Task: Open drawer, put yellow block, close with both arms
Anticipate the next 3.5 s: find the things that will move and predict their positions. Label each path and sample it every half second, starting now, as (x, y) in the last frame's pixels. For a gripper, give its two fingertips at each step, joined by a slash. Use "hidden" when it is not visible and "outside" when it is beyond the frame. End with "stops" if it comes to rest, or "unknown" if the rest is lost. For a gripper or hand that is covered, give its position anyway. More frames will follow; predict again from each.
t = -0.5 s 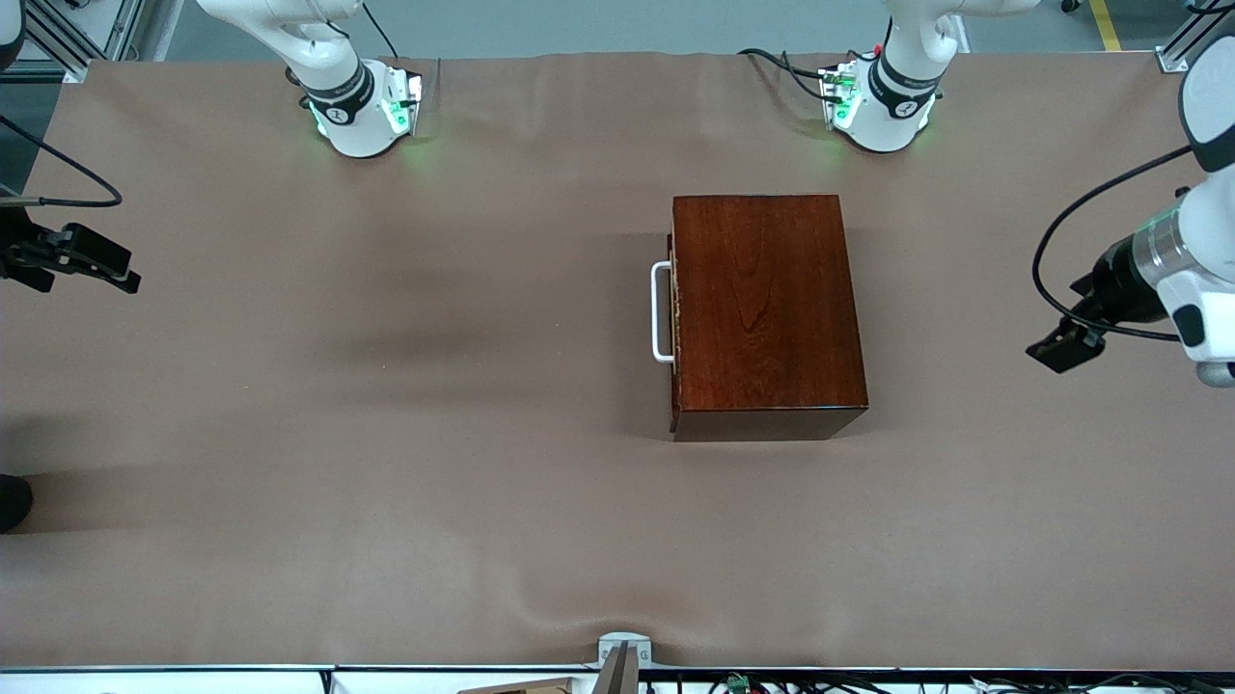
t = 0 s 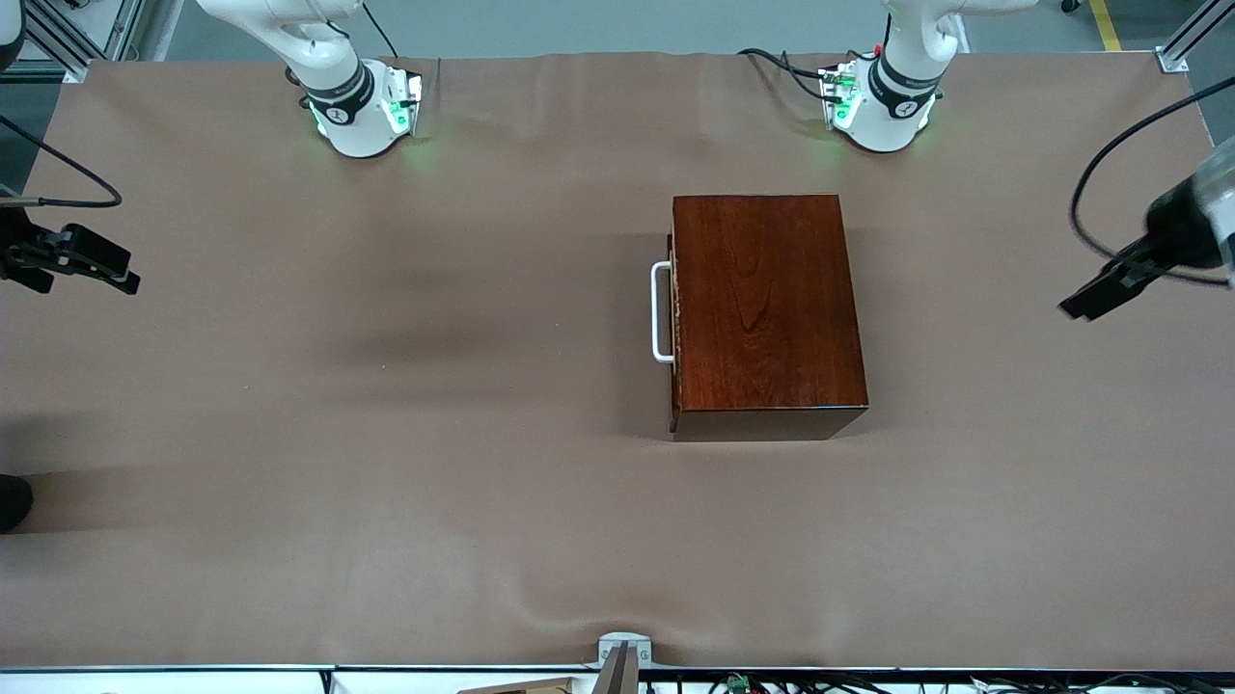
robot's left gripper: (1077, 307)/(1133, 257) (1090, 237)/(1164, 210) (1063, 207)/(1148, 208) (1033, 221)/(1117, 224) stops

